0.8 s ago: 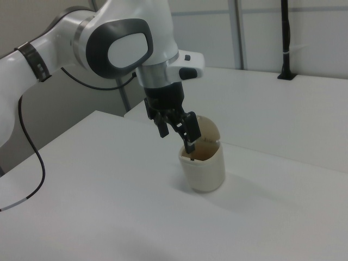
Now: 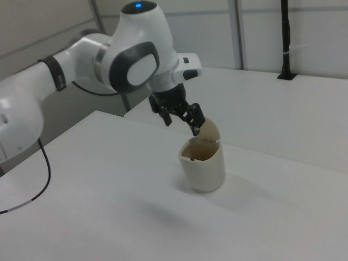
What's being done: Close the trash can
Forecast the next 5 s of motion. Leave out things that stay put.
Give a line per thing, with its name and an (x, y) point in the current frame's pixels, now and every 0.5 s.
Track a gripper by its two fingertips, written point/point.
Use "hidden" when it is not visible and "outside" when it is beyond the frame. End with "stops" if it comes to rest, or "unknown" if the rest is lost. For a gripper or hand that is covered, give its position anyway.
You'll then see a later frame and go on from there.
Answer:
cream trash can lid: (204, 128) (204, 128) (204, 129) (202, 134) (201, 139) (200, 144) (200, 148) stops
gripper: (196, 134)/(171, 125) (214, 110)/(191, 103) (213, 107)/(196, 104) (210, 110)/(207, 109) (205, 131)/(205, 131) (199, 143)/(199, 143) (197, 152)/(196, 152) (196, 153)/(196, 153) (199, 140)/(194, 139) (195, 137)/(177, 133) (185, 146)/(161, 138)

